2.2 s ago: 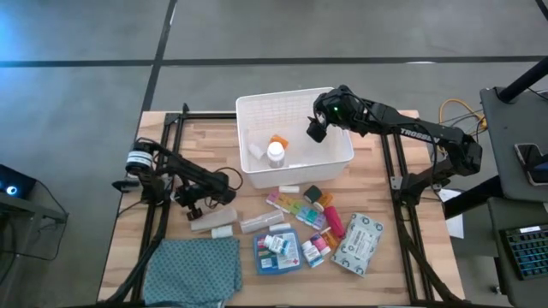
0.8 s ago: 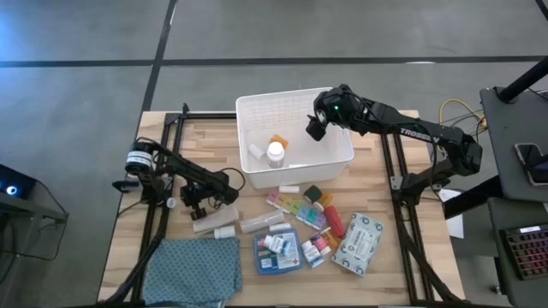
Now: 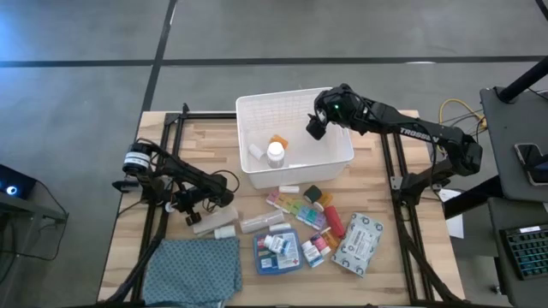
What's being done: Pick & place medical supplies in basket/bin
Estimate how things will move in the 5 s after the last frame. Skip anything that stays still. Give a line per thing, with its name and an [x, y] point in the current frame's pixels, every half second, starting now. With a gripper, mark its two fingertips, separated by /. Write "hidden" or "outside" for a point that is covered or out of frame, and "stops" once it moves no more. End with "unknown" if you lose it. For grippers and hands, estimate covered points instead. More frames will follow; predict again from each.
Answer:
small white bottle: [172, 206] [172, 206] [174, 206] [173, 207] [173, 206] [173, 207] [173, 206] [181, 202] [188, 199] hidden [269, 130]
robot's left gripper: [172, 206]/[172, 206] [173, 203]/[174, 206] [171, 204]/[173, 211] [170, 207]/[172, 214] [173, 210]/[175, 217] [170, 210]/[171, 217] [171, 212]/[171, 212] [187, 209]/[187, 209] [195, 200]/[195, 200] [246, 162]/[246, 162] [274, 128]/[274, 128]

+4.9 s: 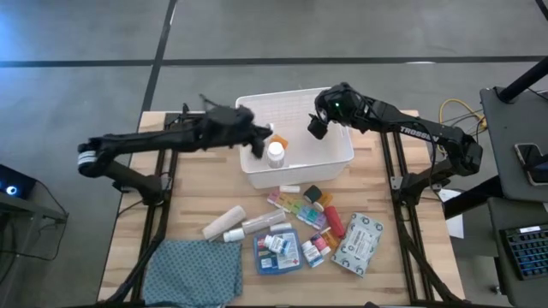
small white bottle: [267, 129] [276, 131] [285, 134] [295, 136] [294, 136] [293, 136] [293, 136] [293, 136] [293, 136] [295, 135] [304, 132]
beige bandage roll: [223, 222] [223, 222] [223, 222] [223, 222] [223, 222] [223, 221] [227, 209] [248, 151] [270, 110] [261, 112] [267, 143]
orange pill bottle: [278, 142] [278, 142] [278, 142] [278, 142] [278, 142] [278, 142] [278, 142] [278, 142] [278, 142] [283, 142] [301, 142]
robot's left gripper: [272, 130]/[272, 130] [265, 126]/[270, 136] [227, 171]/[232, 182] [225, 209]/[231, 220] [223, 212]/[232, 224] [221, 212]/[230, 225] [221, 214]/[224, 218] [243, 151]/[247, 158] [271, 108]/[277, 114] [256, 99]/[269, 109] [247, 144]/[255, 160]

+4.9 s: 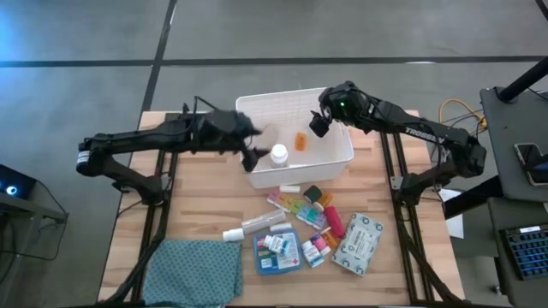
plain white pill bottle: [234, 235] [234, 235] [234, 235] hidden hidden hidden [267, 155] [266, 161] [262, 166] stops
robot's left gripper: [261, 131]/[269, 148] [223, 199]/[224, 218] [231, 219]/[234, 237] [235, 222]/[237, 240] [225, 221]/[226, 229] [227, 144]/[235, 153] [260, 118]/[270, 128] [239, 122]/[247, 139] [214, 145]/[221, 160] [210, 150]/[218, 162] [209, 151]/[218, 161]
robot's right gripper: [312, 111]/[324, 97] [312, 109]/[325, 95] [313, 109]/[325, 96] [316, 113]/[328, 99] [316, 110]/[328, 96] [316, 102]/[329, 89] [322, 105]/[336, 93] [339, 137]/[351, 125] [348, 178]/[360, 168] [341, 216]/[339, 198] [331, 204]/[326, 190]

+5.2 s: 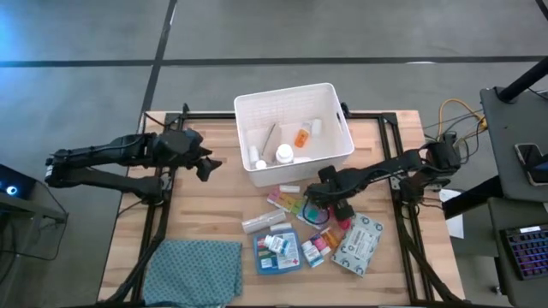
amber pill bottle with white cap: hidden hidden hidden hidden [301, 192] [300, 117] [291, 125] [291, 132] stops
orange pill bottle: [301, 139] [301, 139] [301, 139] [301, 139] [301, 139] [301, 139] [313, 139] hidden [318, 140] stops
robot's left gripper: [213, 152]/[222, 162] [218, 154]/[228, 163] [217, 154]/[227, 163] [217, 153]/[227, 163] [216, 155]/[226, 165] [216, 155]/[225, 166] [215, 168]/[223, 179] [213, 183]/[219, 197] [227, 200]/[227, 216] [239, 211]/[242, 226] [250, 217]/[254, 233]
robot's right gripper: [333, 202]/[328, 189] [326, 211]/[321, 200] [326, 212]/[322, 200] [325, 212]/[325, 205] [306, 195]/[309, 188] [298, 118]/[305, 114] [296, 116]/[309, 111] [292, 138]/[305, 125] [296, 167]/[311, 157] [325, 185]/[342, 176] [333, 189]/[350, 177]

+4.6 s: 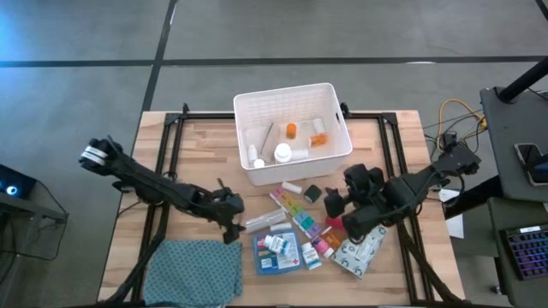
long plastic-wrapped bandage roll: [264, 222] [265, 221] [265, 219] [272, 185] [280, 151] [288, 126] [301, 139] stops
red bandage roll: [342, 224] [342, 224] [342, 224] [342, 224] [342, 224] [342, 224] [342, 224] [342, 224] [329, 213] [316, 172] [307, 139]
robot's left gripper: [243, 213]/[246, 228] [253, 218]/[257, 234] [248, 216]/[251, 229] [236, 211]/[238, 216] [254, 137]/[257, 143] [267, 126]/[275, 137] [246, 128]/[254, 143] [225, 153]/[233, 164] [218, 161]/[226, 172] [221, 174]/[228, 187] [228, 197]/[234, 210]
robot's right gripper: [327, 188]/[344, 178] [333, 189]/[350, 177] [334, 189]/[350, 177] [333, 186]/[349, 174] [333, 183]/[349, 172] [346, 211]/[362, 200] [342, 234]/[355, 222] [344, 231]/[356, 220] [336, 225]/[338, 223] [312, 149]/[317, 145] [307, 127]/[319, 119]

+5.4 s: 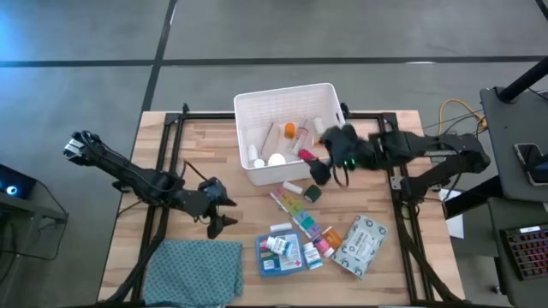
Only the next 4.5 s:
white bottle with blue label: [278, 246] [278, 246] [278, 246] [276, 244] hidden hidden hidden [295, 119] stops
robot's left gripper: [237, 205]/[239, 220] [263, 223]/[258, 241] [283, 238]/[278, 255] [281, 232]/[277, 248] [283, 234]/[279, 250] [285, 216]/[282, 229] [280, 109]/[286, 125] [260, 97]/[268, 110] [235, 141]/[240, 157] [217, 159]/[222, 173]
robot's right gripper: [305, 159]/[318, 144] [328, 193]/[342, 177] [343, 209]/[357, 192] [347, 214]/[361, 199] [347, 213]/[362, 198] [346, 212]/[361, 197] [343, 230]/[358, 218] [328, 251]/[343, 242] [309, 266]/[327, 259] [309, 272]/[323, 267]

